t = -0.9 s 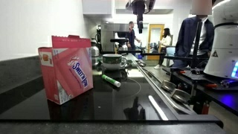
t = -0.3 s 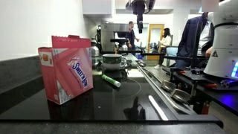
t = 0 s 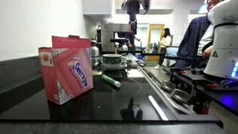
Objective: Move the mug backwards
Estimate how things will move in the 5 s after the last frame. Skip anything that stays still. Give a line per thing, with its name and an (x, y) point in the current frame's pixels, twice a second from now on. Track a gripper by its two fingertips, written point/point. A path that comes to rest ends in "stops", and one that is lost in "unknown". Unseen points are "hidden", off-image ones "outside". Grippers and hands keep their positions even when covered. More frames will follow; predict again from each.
green and white mug: (113, 62) (113, 62) (113, 62) (113, 62) (110, 62) (107, 60) (104, 58) (98, 61) (96, 62) (96, 65) (96, 65)
black robot gripper: (135, 35)/(133, 33) (120, 47)/(111, 46) (109, 56)/(99, 55) (107, 57)/(97, 57) (104, 58)/(100, 58) (101, 56)/(97, 56) (97, 55)/(95, 55) (91, 56)/(89, 56) (89, 58)/(87, 58) (88, 60)/(86, 60) (93, 58)/(80, 58)

